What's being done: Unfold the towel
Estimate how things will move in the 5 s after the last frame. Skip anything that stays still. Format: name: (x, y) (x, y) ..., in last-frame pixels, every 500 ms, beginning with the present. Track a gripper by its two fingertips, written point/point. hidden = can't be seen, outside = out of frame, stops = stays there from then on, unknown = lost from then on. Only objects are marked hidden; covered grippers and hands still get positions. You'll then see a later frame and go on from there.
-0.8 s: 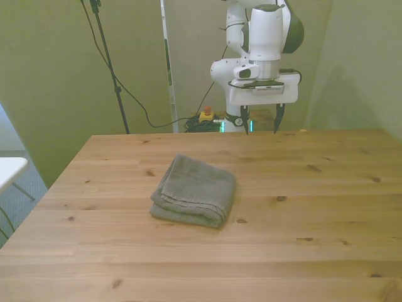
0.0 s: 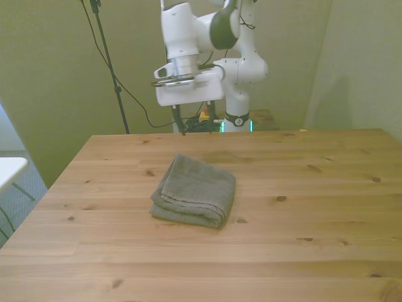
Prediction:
grey towel: (195, 192) (195, 192) (195, 192) (195, 192) (196, 191) (196, 192) (196, 192) (197, 192) (202, 194) (212, 196) (224, 197)
gripper: (187, 133)/(212, 131) (165, 155)/(188, 148) (166, 168)/(186, 158) (175, 176)/(196, 164) (176, 171)/(194, 161) (179, 166)/(189, 159) (180, 163)/(181, 163) (188, 156)/(188, 155) (234, 156)/(234, 156) (267, 154)/(267, 154) (272, 159)/(272, 159)

